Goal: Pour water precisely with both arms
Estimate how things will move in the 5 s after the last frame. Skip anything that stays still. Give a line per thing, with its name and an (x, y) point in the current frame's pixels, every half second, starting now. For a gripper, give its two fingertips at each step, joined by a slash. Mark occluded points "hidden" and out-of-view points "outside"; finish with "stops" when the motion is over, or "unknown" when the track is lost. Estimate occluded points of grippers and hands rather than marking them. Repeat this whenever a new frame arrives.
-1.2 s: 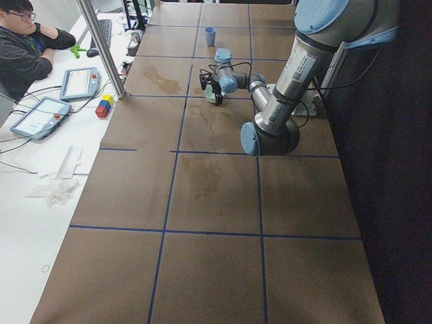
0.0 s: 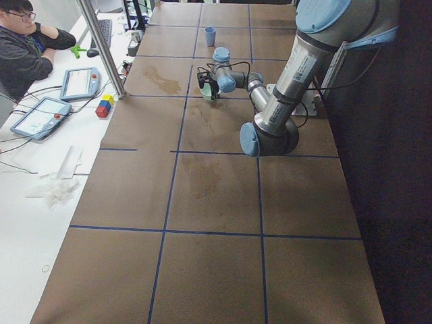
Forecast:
pale green cup: (209, 92) (199, 106) (190, 121) hidden hidden hidden hidden hidden hidden hidden (203, 190)
robot's left gripper: (214, 100)/(213, 100) (206, 104)/(206, 103) (196, 124)/(196, 124) (191, 156)/(191, 155) (192, 179)/(192, 179) (188, 186)/(188, 186) (193, 188)/(193, 187) (196, 190)/(197, 183) (192, 194)/(196, 176) (181, 204)/(188, 185) (182, 222)/(190, 200)

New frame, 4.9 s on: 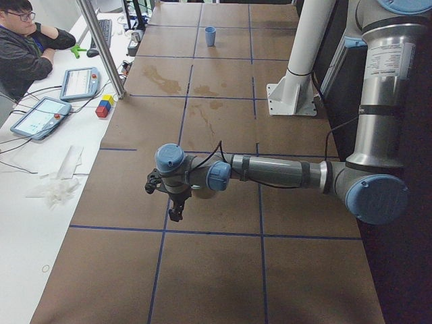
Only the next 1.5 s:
robot's left gripper: (180, 217)/(189, 196) (192, 230)/(198, 206) (194, 234)/(200, 210) (195, 235)/(201, 211)

